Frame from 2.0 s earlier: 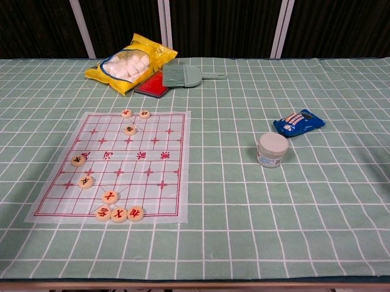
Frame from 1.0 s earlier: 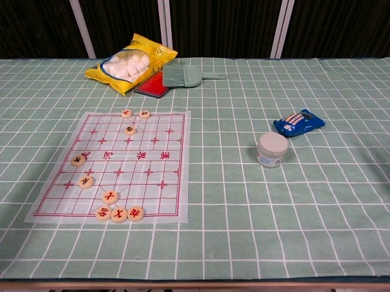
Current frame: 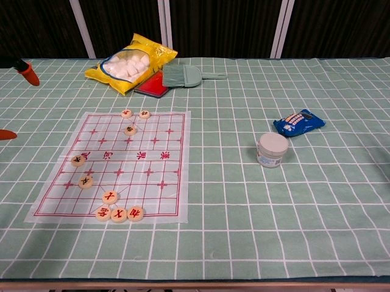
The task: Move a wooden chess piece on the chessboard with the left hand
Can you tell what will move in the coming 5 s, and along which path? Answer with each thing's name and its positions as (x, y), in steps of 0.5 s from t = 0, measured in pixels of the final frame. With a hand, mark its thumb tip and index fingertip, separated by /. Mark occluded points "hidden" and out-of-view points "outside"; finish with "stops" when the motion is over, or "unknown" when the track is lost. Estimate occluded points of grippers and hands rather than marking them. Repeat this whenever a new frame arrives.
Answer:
left robot hand: (15, 135)/(37, 84) (43, 153)/(65, 111) (58, 171)/(80, 133) (74, 176)/(95, 139) (94, 191)/(114, 156) (110, 206)/(129, 170) (119, 215)/(135, 179) (122, 218)/(138, 183) (124, 221)/(139, 187) (128, 223)/(141, 192) (134, 224)/(145, 198)

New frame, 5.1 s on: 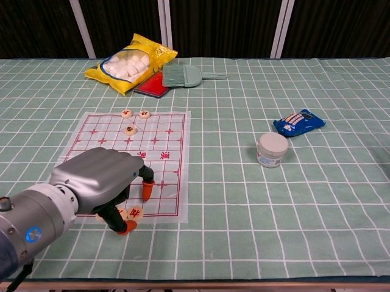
round wooden chess piece with red character: (135, 214) (135, 214) (135, 214) (137, 208) (137, 189) (126, 179) (110, 177) (114, 178) (113, 180) stops
left robot hand: (135, 224)/(146, 199) (134, 224)/(144, 201) (136, 225)/(143, 206) (138, 218)/(145, 202) (139, 199)/(144, 183) (128, 188)/(134, 173) (112, 186)/(118, 172) (116, 186)/(121, 173) (115, 188)/(120, 175) (113, 188)/(119, 175) (114, 180)/(122, 163)

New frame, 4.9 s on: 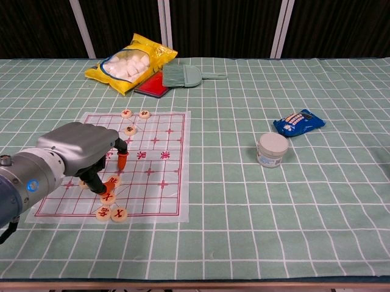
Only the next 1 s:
left robot hand: (113, 185)/(121, 169) (119, 161)/(127, 141) (60, 132)/(72, 53)

